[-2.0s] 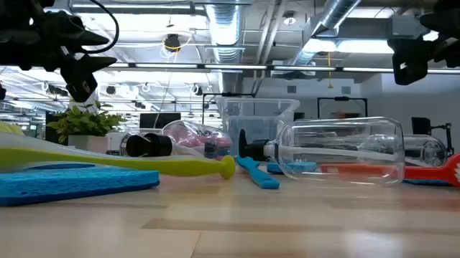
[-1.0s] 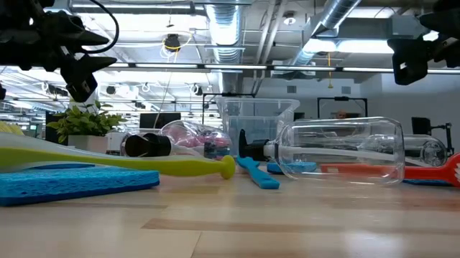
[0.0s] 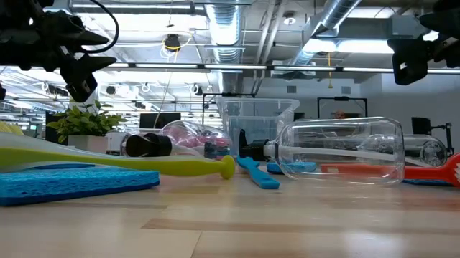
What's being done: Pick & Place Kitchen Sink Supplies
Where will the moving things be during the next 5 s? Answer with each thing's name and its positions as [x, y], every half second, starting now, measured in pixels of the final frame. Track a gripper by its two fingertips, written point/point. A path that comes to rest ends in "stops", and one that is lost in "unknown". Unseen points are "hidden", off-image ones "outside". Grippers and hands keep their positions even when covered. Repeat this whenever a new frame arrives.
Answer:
left gripper: [78, 101]/[83, 102] [81, 94]/[88, 95] [86, 85]/[93, 86] [98, 61]/[104, 61] [110, 36]/[115, 36] [117, 36]/[122, 37] [120, 53]/[124, 53] [122, 59]/[127, 59] [124, 56]/[128, 57] stops
right gripper: [398, 84]/[405, 85] [398, 84]/[405, 85] [397, 79]/[403, 80] [394, 56]/[401, 56] [391, 32]/[398, 32] [377, 26]/[383, 27] [356, 31]/[361, 33] [355, 49]/[362, 53] [363, 80]/[374, 86] [373, 83]/[384, 91] [392, 71]/[401, 77]

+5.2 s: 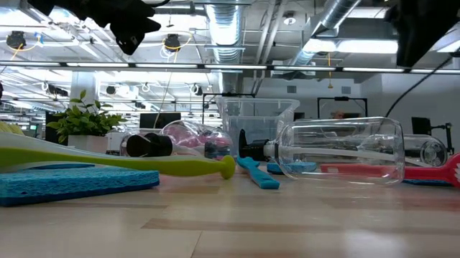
clear pump bottle: [395, 150] [395, 150] [395, 150] [395, 150] [395, 150] [395, 150] [395, 150] [396, 150] [399, 151] [397, 151] [385, 151]
left gripper: [126, 53]/[131, 54] [127, 53]/[131, 53] [128, 52]/[132, 52] [128, 51]/[132, 52] [128, 51]/[133, 52] [129, 51]/[133, 52] [129, 51]/[133, 52] [129, 51]/[133, 52] [129, 51]/[133, 52] [132, 53]/[136, 54] [139, 57]/[143, 57]
right gripper: [399, 66]/[408, 72] [406, 58]/[411, 60] [408, 67]/[413, 70] [404, 83]/[409, 86] [400, 99]/[406, 103] [397, 115]/[403, 119] [399, 128]/[408, 133] [401, 140]/[412, 146] [407, 147]/[419, 155] [407, 149]/[418, 158] [392, 149]/[403, 158]

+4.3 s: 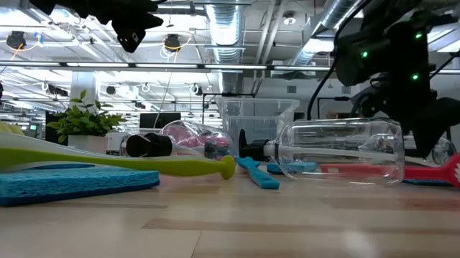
clear pump bottle: [402, 151] [390, 151] [377, 151] [364, 150] [353, 150] [348, 149] [344, 149] [342, 148] [342, 148] [342, 147] [333, 127]
blue sponge: [292, 168] [291, 168] [289, 168] [288, 168] [282, 168] [279, 168] [277, 168] stops
left gripper: [129, 52]/[133, 52] [136, 55]/[140, 56] [143, 59]/[148, 59] [150, 62]/[155, 62] [178, 65]/[182, 66] [183, 65]/[187, 65] stops
right gripper: [413, 149]/[424, 158] [398, 149]/[409, 158] [384, 149]/[394, 157] [369, 149]/[379, 157] [362, 149]/[371, 157] [359, 150]/[367, 158] [356, 151]/[363, 159] [355, 151]/[361, 159] [355, 151]/[362, 159] [356, 150]/[363, 158] [347, 124]/[354, 132]

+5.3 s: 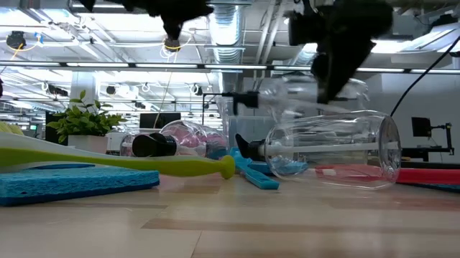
clear pump bottle: [305, 99] [256, 44] [227, 10] [225, 4] stops
clear pump bottle: [326, 150] [329, 150] [336, 150] stops
left gripper: [171, 40]/[176, 40] outside outside outside outside [129, 13]/[135, 14] [138, 11]/[145, 11] [142, 10]/[149, 10] [152, 10]/[159, 10] [158, 10]/[165, 11] [163, 11]/[170, 11]
right gripper: [321, 96]/[323, 103] [275, 46]/[265, 41] [244, 19]/[239, 11] [241, 13]/[229, 6] stops

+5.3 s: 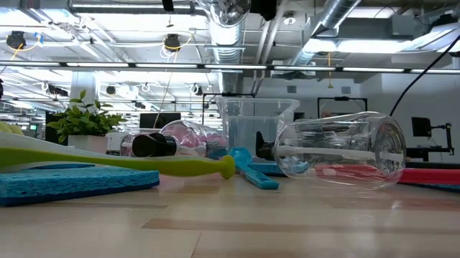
clear pump bottle: [223, 2] [223, 2] [223, 2] [223, 1] [222, 1] [205, 12] [146, 69] [76, 138] [72, 139] stops
clear pump bottle: [184, 143] [184, 143] [184, 143] [184, 143] [184, 143] [189, 143] [196, 144] [204, 145] stops
clear pump bottle: [165, 147] [165, 147] [165, 147] [165, 147] [165, 147] [165, 147] [160, 147] [154, 146] stops
blue dish brush: [250, 169] [250, 169] [250, 169] [250, 169] [250, 169] [253, 169] [261, 169] [270, 169] stops
blue sponge: [275, 168] [275, 168] [275, 168] [275, 168] [275, 168] [278, 168] [290, 168] [305, 169] stops
left gripper: [166, 11]/[172, 11] [164, 7]/[171, 7] [162, 4]/[169, 4] [161, 3]/[168, 3] [161, 2]/[168, 2] outside outside [146, 11]/[153, 11] [126, 46]/[143, 50] [84, 98]/[107, 103] [86, 138]/[105, 137]
right gripper: [239, 11]/[226, 4] [239, 11]/[226, 4] [239, 11]/[226, 4] [239, 11]/[226, 4] [238, 10]/[225, 3] [233, 8]/[220, 2] [229, 7]/[220, 3] [225, 7]/[221, 5] [243, 34]/[238, 11] [260, 50]/[257, 25] [263, 53]/[261, 30]

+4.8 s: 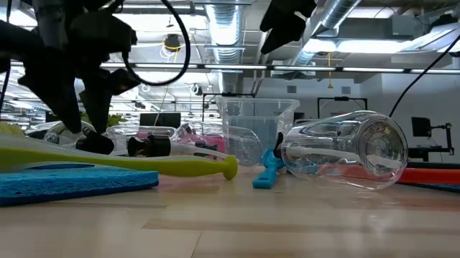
clear pump bottle: [69, 139] [70, 140] [66, 138] [57, 134] [55, 135] [56, 135] [49, 134] [40, 134] [40, 130] [45, 114] [56, 89]
left gripper: [76, 133]/[101, 133] [101, 147]/[112, 143] [95, 156]/[105, 154] [88, 162]/[106, 160] [83, 160]/[102, 159] [84, 160]/[103, 159] [78, 161]/[103, 160] [74, 164]/[99, 163] [80, 155]/[97, 153] [93, 107]/[108, 106] [114, 60]/[128, 59]

